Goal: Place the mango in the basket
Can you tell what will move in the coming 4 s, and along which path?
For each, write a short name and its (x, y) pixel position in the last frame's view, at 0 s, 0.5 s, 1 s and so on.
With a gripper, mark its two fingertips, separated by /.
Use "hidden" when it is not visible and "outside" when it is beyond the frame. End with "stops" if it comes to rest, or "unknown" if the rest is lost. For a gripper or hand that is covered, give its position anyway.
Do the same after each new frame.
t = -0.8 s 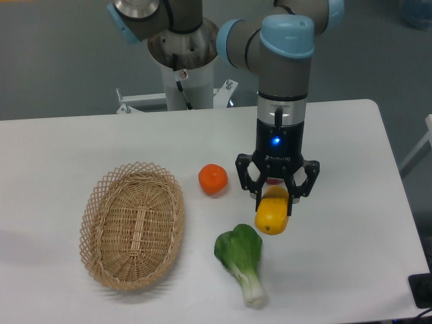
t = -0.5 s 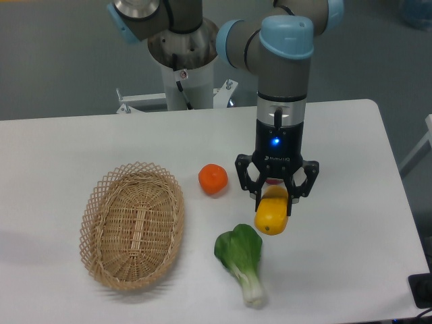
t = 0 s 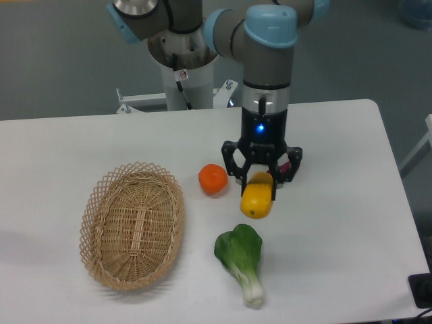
yellow mango: (257, 195) (210, 205) (164, 220) (128, 228) (116, 230) (116, 233) stops
gripper: (269, 198)/(251, 196) (227, 199)/(210, 197) (174, 223)/(158, 221) (139, 230)/(124, 225) (127, 230)/(109, 223) (134, 233)/(100, 220) (186, 227)/(147, 219) (247, 197)/(207, 187) (273, 186)/(234, 173)

